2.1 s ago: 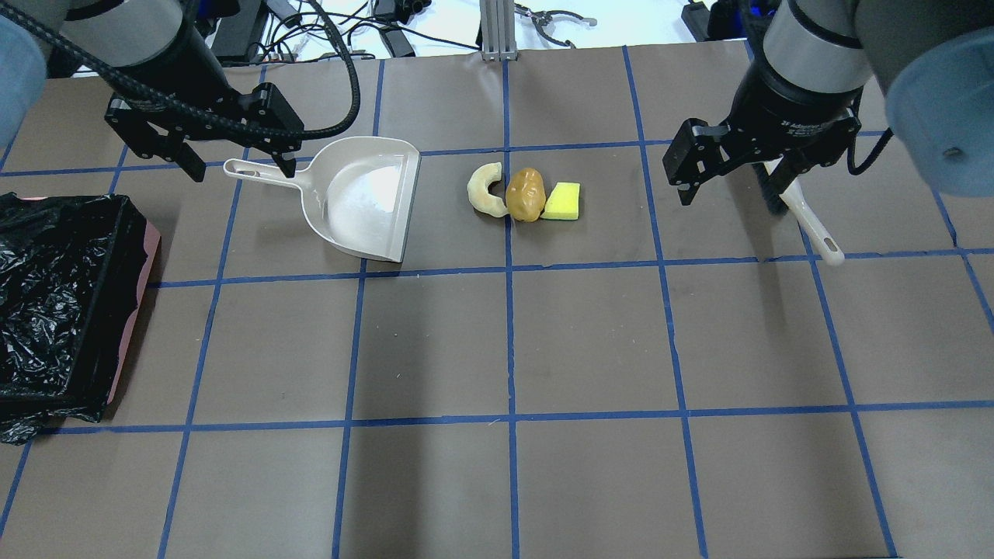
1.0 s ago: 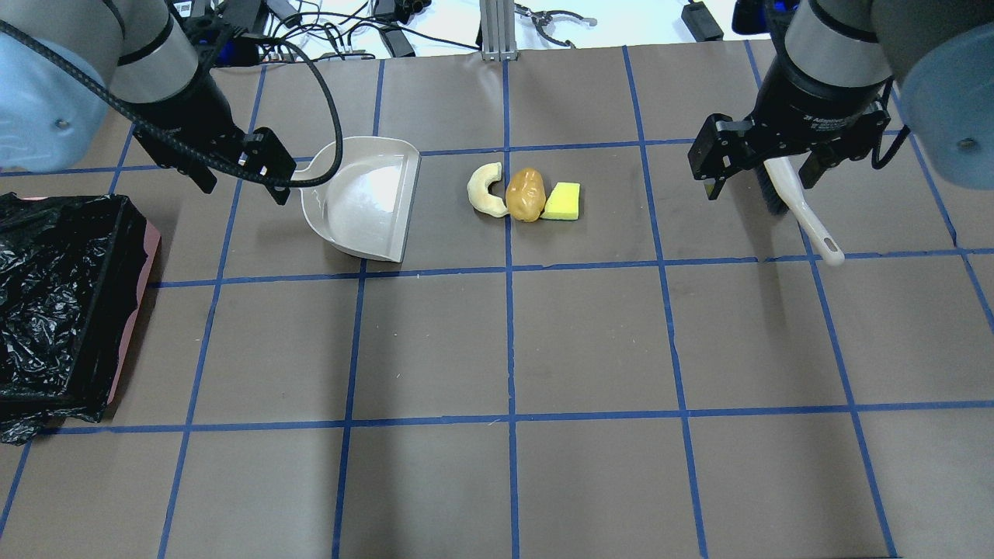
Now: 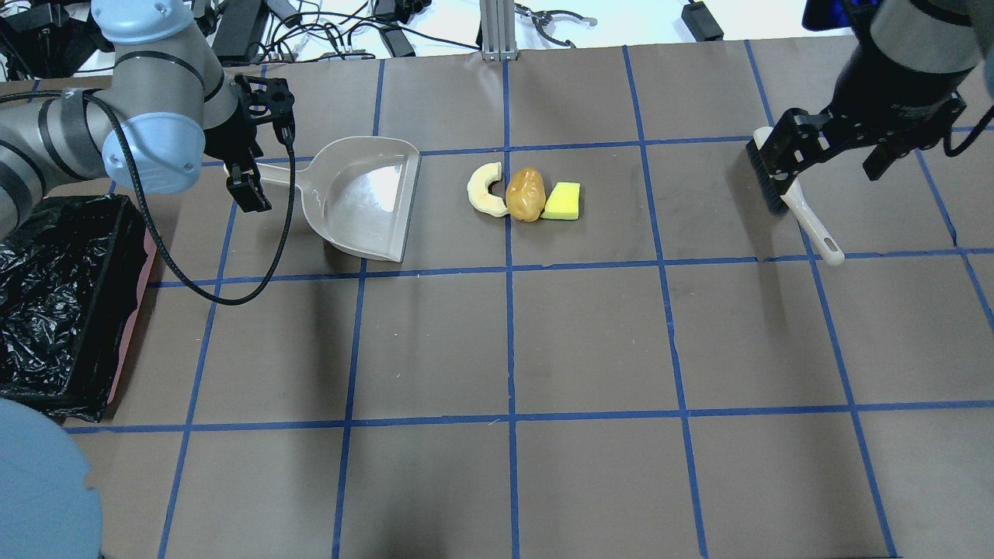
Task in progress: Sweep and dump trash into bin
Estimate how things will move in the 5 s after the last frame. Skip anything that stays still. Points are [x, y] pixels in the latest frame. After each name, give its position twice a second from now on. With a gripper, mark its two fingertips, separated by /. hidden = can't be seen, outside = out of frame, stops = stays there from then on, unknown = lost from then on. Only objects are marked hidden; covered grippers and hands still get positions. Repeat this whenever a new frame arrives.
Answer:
white hand brush with black bristles: [789, 189] [789, 189] [789, 189] [789, 189] [789, 189] [787, 189] [785, 182] [781, 172] [742, 182] [693, 199] [658, 215]
robot's left gripper: [259, 161]/[268, 210] [275, 140]/[264, 189] [260, 143]/[249, 190] [257, 162]/[249, 207] [262, 161]/[255, 203] [265, 165]/[258, 203] [263, 172]/[258, 201] [263, 180]/[260, 194] [262, 182]/[261, 188] [263, 179]/[261, 192] [268, 172]/[263, 198]
robot's right gripper: [777, 189]/[862, 177] [813, 230]/[884, 219] [802, 245]/[863, 234] [790, 257]/[846, 247] [792, 259]/[842, 250] [801, 259]/[828, 254] [808, 251]/[824, 248] [807, 236]/[823, 234] [754, 245]/[771, 245] [692, 265]/[710, 265] [663, 281]/[680, 281]

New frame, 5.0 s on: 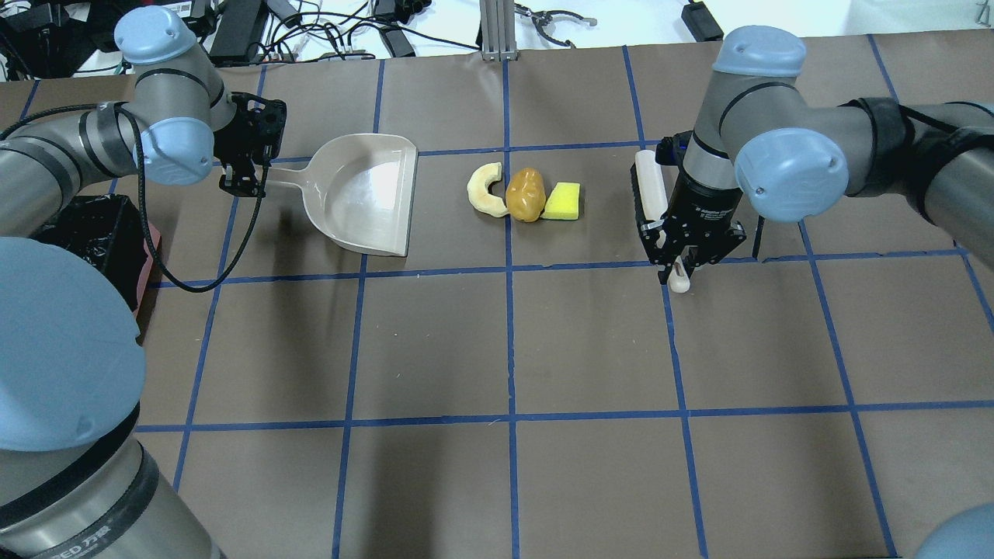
beige dustpan: [349, 191] [349, 191] [350, 190] [356, 187] [366, 183] [373, 184] stops
white hand brush with black bristles: [657, 216] [643, 219] [626, 218] [607, 220] [590, 225] [579, 221] [576, 220] [574, 219] [555, 215] [532, 212] [498, 210]
pale curved food piece: [485, 189] [485, 189] [485, 189] [485, 189] [485, 189] [485, 189] [485, 189] [484, 190] [479, 192] [465, 190] [448, 183]
brown potato: [525, 194] [525, 194] [525, 194] [525, 194] [525, 194] [523, 193] [521, 192] [520, 191] [509, 186] [492, 183] [469, 176]
yellow sponge: [562, 200] [562, 200] [562, 200] [562, 200] [562, 200] [556, 198] [553, 197] [551, 196] [535, 192] [519, 191] hidden
robot's left gripper: [268, 172]/[263, 198] [269, 171]/[264, 194] [268, 175]/[265, 190] [270, 170]/[267, 186] [282, 166]/[279, 183] [289, 168]/[286, 184] stops
robot's right gripper: [662, 281]/[680, 281] [643, 284]/[661, 285] [622, 280]/[639, 281] [595, 282]/[612, 283] [577, 289]/[594, 291] [564, 284]/[581, 287] [563, 284]/[579, 287] [561, 282]/[577, 285] [541, 277]/[558, 281] [513, 273]/[530, 277] [484, 270]/[499, 275]

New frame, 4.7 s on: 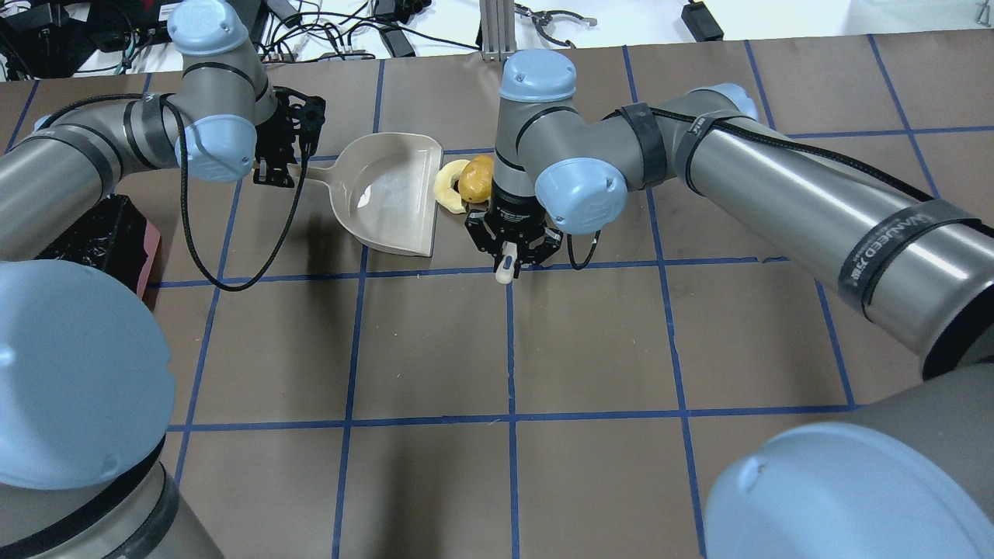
white hand brush with black bristles: [511, 210] [486, 211] [460, 212] [434, 212] [406, 214] [385, 216] [384, 205] [392, 205] [436, 199] [522, 177] [619, 144]
pale curved food piece: [450, 186] [446, 179] hidden hidden hidden hidden hidden hidden hidden [393, 168] [392, 167]
brown potato: [477, 180] [461, 172] hidden hidden hidden hidden hidden hidden hidden [404, 163] [403, 162]
robot's right gripper: [499, 271]/[515, 275] [472, 272]/[487, 277] [445, 273]/[460, 278] [420, 272]/[435, 278] [386, 274]/[401, 281] [359, 274]/[374, 283] [350, 262]/[365, 272] [370, 268]/[386, 277] [405, 272]/[421, 280] [513, 249]/[532, 251] [632, 213]/[652, 212]

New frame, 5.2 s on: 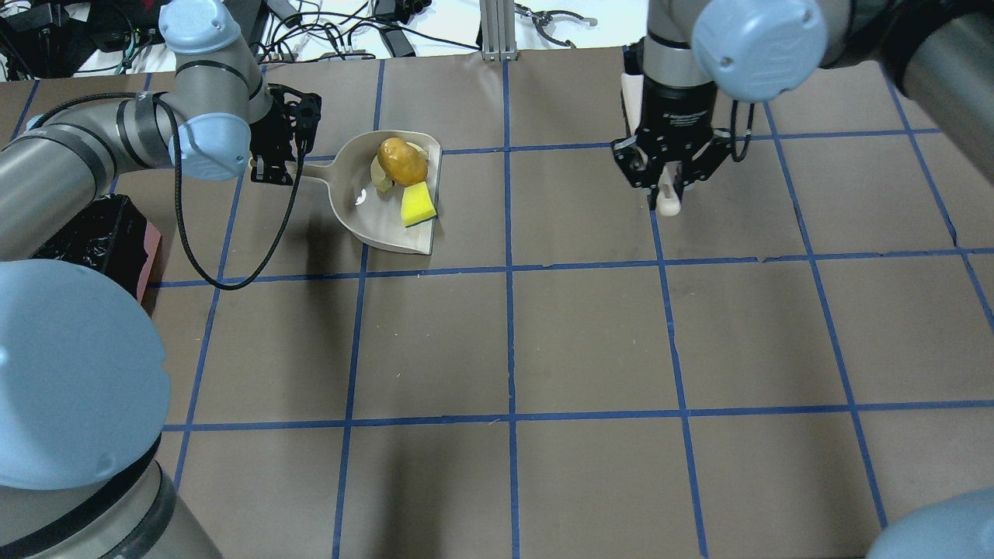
beige dustpan: [374, 189] [378, 184] [377, 165] [371, 145] [362, 123] [327, 123] [261, 140] [159, 175] [56, 232] [10, 272] [3, 279]
white hand brush with black bristles: [649, 135] [750, 124] [773, 142] [780, 159] [780, 169] [786, 176] [789, 182] stops
pale curved food piece: [391, 166] [396, 162] [394, 143] [386, 122] [371, 103] [331, 111] [266, 131] [172, 156] [65, 204] hidden hidden
brown potato: [402, 161] [404, 156] [402, 137] [390, 117] [369, 98] [324, 109] [252, 134] [153, 166] [46, 221] hidden hidden
yellow sponge: [418, 203] [422, 198] [420, 179] [412, 160] [396, 140] [347, 152] [271, 179] [167, 215] [51, 270] hidden hidden
robot's left gripper: [293, 169]/[290, 185] [297, 169]/[294, 185] [294, 162]/[292, 178] [286, 140]/[286, 158] [276, 137]/[277, 155] [260, 146]/[261, 163] [167, 160]/[167, 179] [24, 192]/[20, 213] outside outside outside
robot's right gripper: [671, 202]/[691, 200] [768, 191]/[787, 189] [794, 211]/[812, 210] [794, 228]/[811, 227] [799, 236]/[815, 235] [800, 241]/[817, 240] [806, 247]/[823, 245] [803, 250]/[826, 248] [792, 247]/[841, 243] [800, 225]/[863, 218] [795, 196]/[865, 183]

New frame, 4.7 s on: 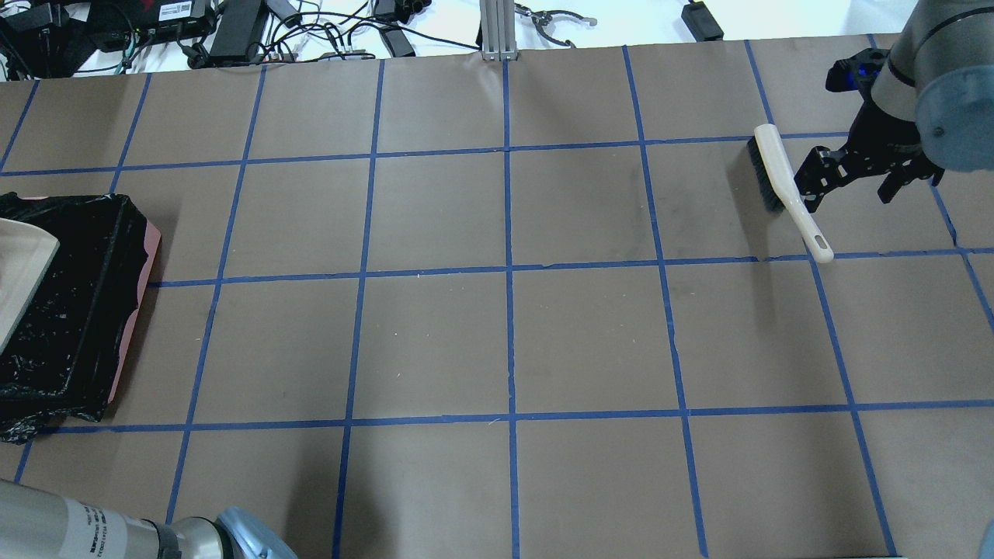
beige dustpan: [3, 279] [2, 278] [2, 276] hidden hidden hidden hidden [62, 192] [143, 171] [226, 167] [309, 165]
pale curved food piece: hidden hidden [11, 245] [35, 262] [60, 279] [71, 287] stops
yellow sponge: hidden hidden [44, 321] [50, 334] [56, 348] [59, 354] [59, 354] [59, 354] [59, 354] hidden hidden
robot's left gripper: outside outside outside outside outside outside outside outside [59, 151]/[55, 171] [162, 154]/[159, 171] [225, 146]/[221, 163]
robot's right gripper: [808, 211]/[875, 203] [766, 188]/[840, 173] [707, 191]/[786, 182] [665, 200]/[744, 190] [670, 207]/[749, 196] [690, 209]/[768, 200] [693, 212]/[774, 209] [681, 214]/[763, 212] stops

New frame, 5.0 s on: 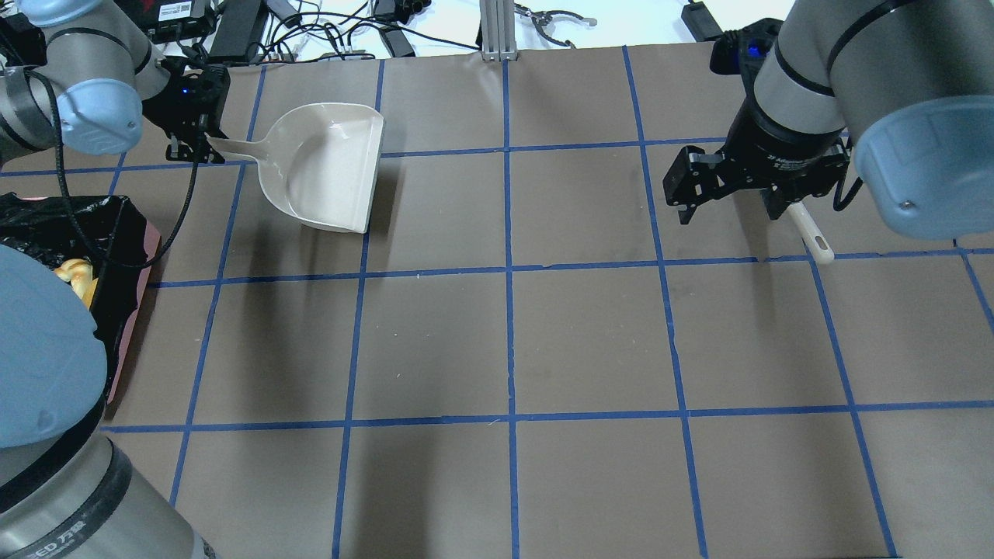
beige dustpan: [311, 165] [327, 172] [344, 179] [349, 183] stops
robot's left gripper: [226, 147]/[222, 163] [257, 157]/[253, 172] [267, 159]/[262, 174] [268, 162]/[264, 177] [270, 165]/[266, 181] [271, 167]/[267, 184] [270, 149]/[258, 192] [255, 131]/[247, 178] [245, 113]/[265, 160] [237, 162]/[286, 192] [253, 194]/[323, 196]

